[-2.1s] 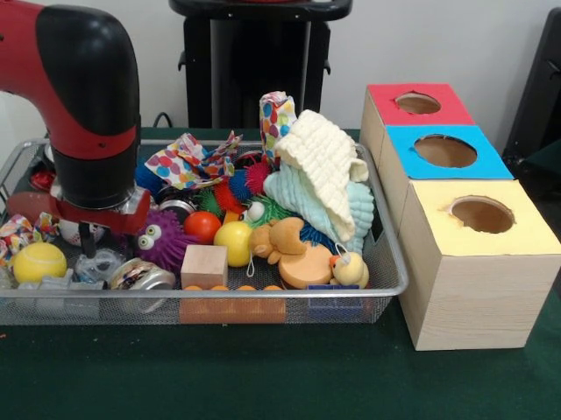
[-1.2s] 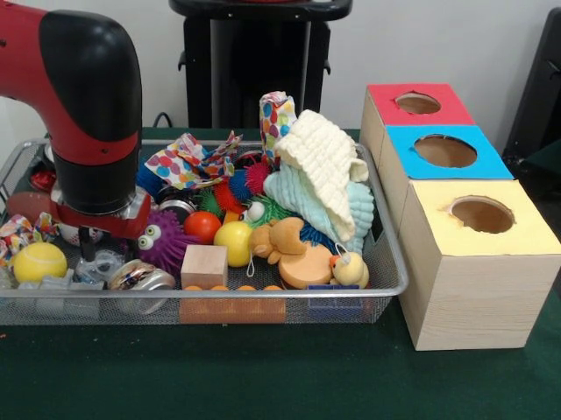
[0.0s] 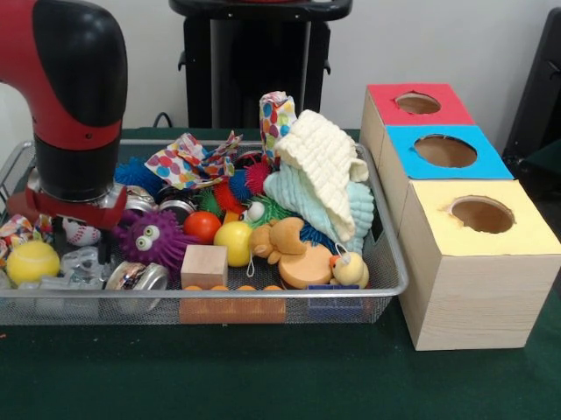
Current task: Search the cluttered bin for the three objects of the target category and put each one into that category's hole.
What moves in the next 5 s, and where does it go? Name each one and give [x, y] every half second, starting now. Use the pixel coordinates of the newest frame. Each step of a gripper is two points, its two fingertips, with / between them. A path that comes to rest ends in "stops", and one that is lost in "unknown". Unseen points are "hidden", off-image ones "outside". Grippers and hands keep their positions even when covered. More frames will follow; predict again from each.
crushed clear plastic bottle: [85, 266] [71, 262] [76, 262] [73, 261] [67, 260] [66, 260] [63, 259] [63, 259] [63, 259] [60, 259] [56, 259]
yellow tennis ball: [33, 264] [20, 267] [21, 267] [21, 267] [18, 268] [17, 268] [16, 267] stops
robot gripper: [61, 255]/[104, 262] [47, 249]/[89, 259] [59, 246]/[100, 255] [58, 244]/[100, 255] [51, 245]/[93, 255] [50, 245]/[91, 254] [47, 245]/[89, 254] [47, 245]/[89, 254] [47, 245]/[89, 254] [45, 245]/[86, 254] [42, 244]/[81, 254]

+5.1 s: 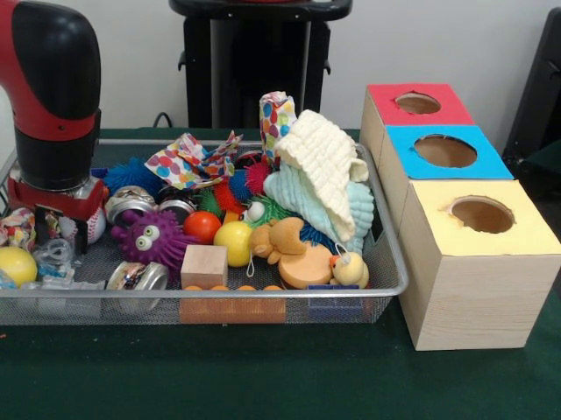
crumpled polka-dot paper: [19, 230] [18, 229] [18, 228] [29, 223] [58, 213] [82, 208] [100, 212] stops
crushed clear plastic bottle: [55, 259] [52, 257] [50, 256] [61, 251] [78, 256] [83, 258] stops
robot gripper: [42, 244]/[81, 254] [38, 244]/[77, 254] [38, 243]/[75, 252] [55, 226]/[85, 234] [90, 201]/[101, 204] [104, 184]/[115, 186] [113, 173]/[124, 176] [131, 153]/[142, 156] [174, 119]/[185, 121] [192, 110]/[202, 113] [162, 130]/[173, 134]

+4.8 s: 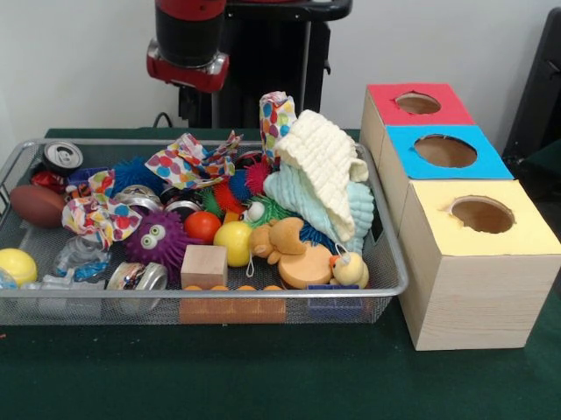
crumpled polka-dot paper: [99, 213] [99, 213] [99, 213] [99, 213] [99, 214] [95, 221] [85, 232] [96, 218] [134, 153] [177, 87] [201, 86]
crushed clear plastic bottle: [82, 259] [82, 259] [82, 259] [82, 259] [82, 259] [78, 262] [71, 267] stops
white baseball: [93, 218] [93, 218] [93, 218] [93, 218] [93, 218] hidden hidden [88, 229] stops
robot gripper: [184, 118]/[195, 122] [141, 142]/[152, 145] [101, 153]/[134, 163] [80, 157]/[119, 170] [78, 190]/[119, 202] [76, 210]/[117, 221] [74, 221]/[104, 230] [84, 213]/[99, 217] [122, 147]/[135, 150] [160, 79]/[174, 82] [184, 80]/[196, 83]

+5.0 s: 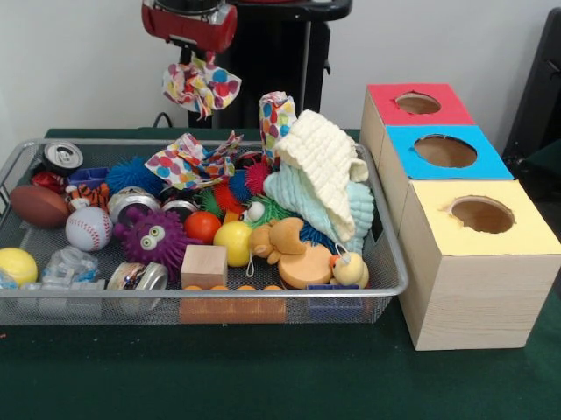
crumpled polka-dot paper: [201, 86] [199, 120] [163, 177] stops
robot gripper: [184, 80]/[196, 83] [191, 94]/[218, 101] [192, 104]/[228, 115] [147, 134]/[187, 146] [84, 174]/[126, 187] [68, 202]/[112, 214] [92, 233]/[135, 244] [105, 257]/[146, 267] [89, 253]/[133, 262] [62, 237]/[109, 248] [47, 235]/[95, 249]

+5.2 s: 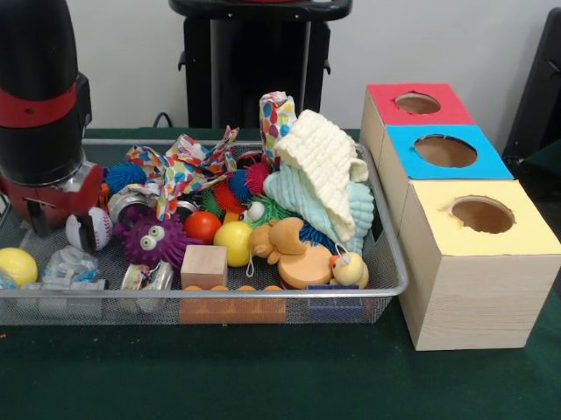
robot gripper: [42, 235]/[89, 250] [71, 255]/[119, 265] [74, 265]/[121, 276] [62, 270]/[108, 282] [60, 271]/[106, 283] [54, 275]/[100, 288] [54, 267]/[101, 278] [86, 228]/[129, 240] [90, 211]/[129, 224] [78, 214]/[117, 229] [71, 220]/[111, 237]

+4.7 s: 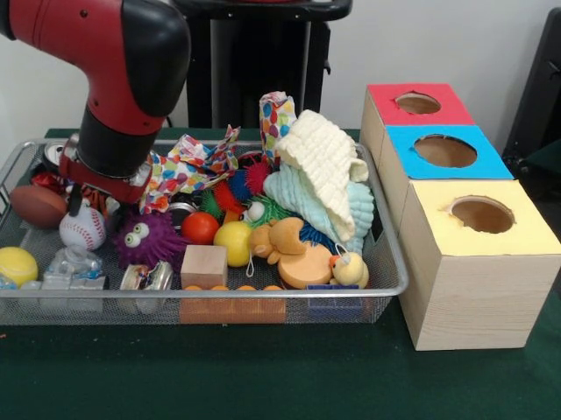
crushed clear plastic bottle: [75, 265] [75, 267] [75, 267] [73, 267] [70, 269] [68, 270] [65, 270] [62, 270] [64, 269] [70, 267] [72, 266]
robot gripper: [73, 215]/[113, 231] [71, 223]/[110, 240] [73, 232]/[110, 249] [73, 239]/[109, 255] [68, 246]/[105, 262] [65, 248]/[102, 263] [63, 250]/[87, 259] [62, 252]/[75, 256] [65, 250]/[77, 254] [74, 239]/[86, 244] [84, 225]/[96, 229]

